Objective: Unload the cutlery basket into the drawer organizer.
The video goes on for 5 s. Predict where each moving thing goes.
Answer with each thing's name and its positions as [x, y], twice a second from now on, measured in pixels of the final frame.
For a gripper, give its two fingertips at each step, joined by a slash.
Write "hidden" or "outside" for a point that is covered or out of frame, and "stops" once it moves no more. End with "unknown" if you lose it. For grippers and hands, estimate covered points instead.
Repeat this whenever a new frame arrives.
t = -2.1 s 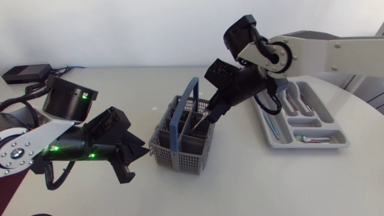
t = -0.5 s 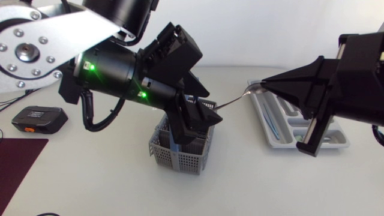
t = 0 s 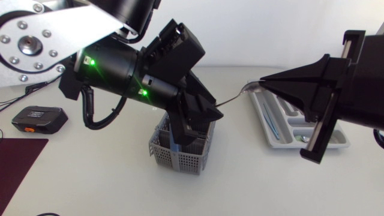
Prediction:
small metal spoon: [238, 96] [236, 96] [235, 78] [232, 62] [228, 53] [225, 51] [223, 52] [237, 63] [267, 87] [289, 108] [311, 128]
robot's left gripper: [216, 102]/[224, 119] [218, 111]/[219, 112] [223, 93]/[223, 93] [223, 83]/[223, 83] [222, 75]/[222, 75] [219, 71]/[219, 71] [218, 72]/[220, 73] [205, 65]/[226, 75] [164, 62]/[187, 73] [144, 83]/[166, 98] [136, 101]/[156, 121]
robot's right gripper: [258, 83]/[258, 83] [256, 83]/[256, 83] [248, 86]/[260, 71] [230, 69]/[239, 66] [218, 61]/[224, 62] [216, 60]/[219, 61] [215, 59]/[215, 60] [225, 63]/[225, 63] [272, 99]/[272, 99] [311, 123]/[311, 123] [317, 133]/[317, 133]

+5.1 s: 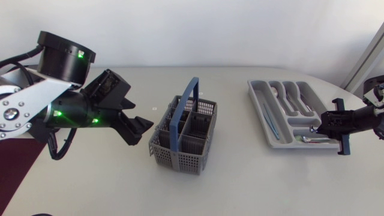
small metal spoon: [316, 133] [317, 137] stops
gray cutlery basket with blue handle: [184, 132] [184, 132] [184, 132] [183, 131] [181, 131] [185, 127] [185, 119] [184, 116] stops
robot's left gripper: [135, 105]/[154, 126] [139, 127]/[156, 150] [148, 147]/[160, 165] [158, 155]/[161, 161] [149, 148]/[153, 152] [147, 132]/[150, 135] [151, 113]/[154, 115] [150, 108]/[154, 111] [145, 112]/[151, 116] [123, 103]/[135, 111] [145, 122]/[153, 131]
robot's right gripper: [316, 135]/[316, 134] [311, 135]/[311, 125] [258, 102]/[262, 95] [220, 99]/[221, 98] [213, 108]/[213, 108] [219, 125]/[219, 125] [219, 125]/[219, 125] [216, 121]/[216, 121] [222, 119]/[222, 119] [235, 116]/[235, 116] [236, 119]/[236, 119]

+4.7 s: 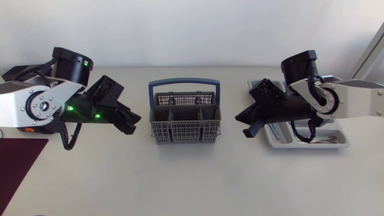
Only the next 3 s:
robot's left gripper: [130, 109]/[142, 119] [148, 125]/[156, 133] [148, 123]/[156, 131] [148, 117]/[156, 125] [131, 105]/[145, 117] [102, 102]/[128, 121] [69, 105]/[102, 122]
robot's right gripper: [236, 120]/[236, 120] [236, 119]/[236, 119] [236, 123]/[236, 123] [236, 126]/[236, 126] [248, 123]/[249, 122] [271, 122]/[291, 106] [295, 126]/[328, 108]

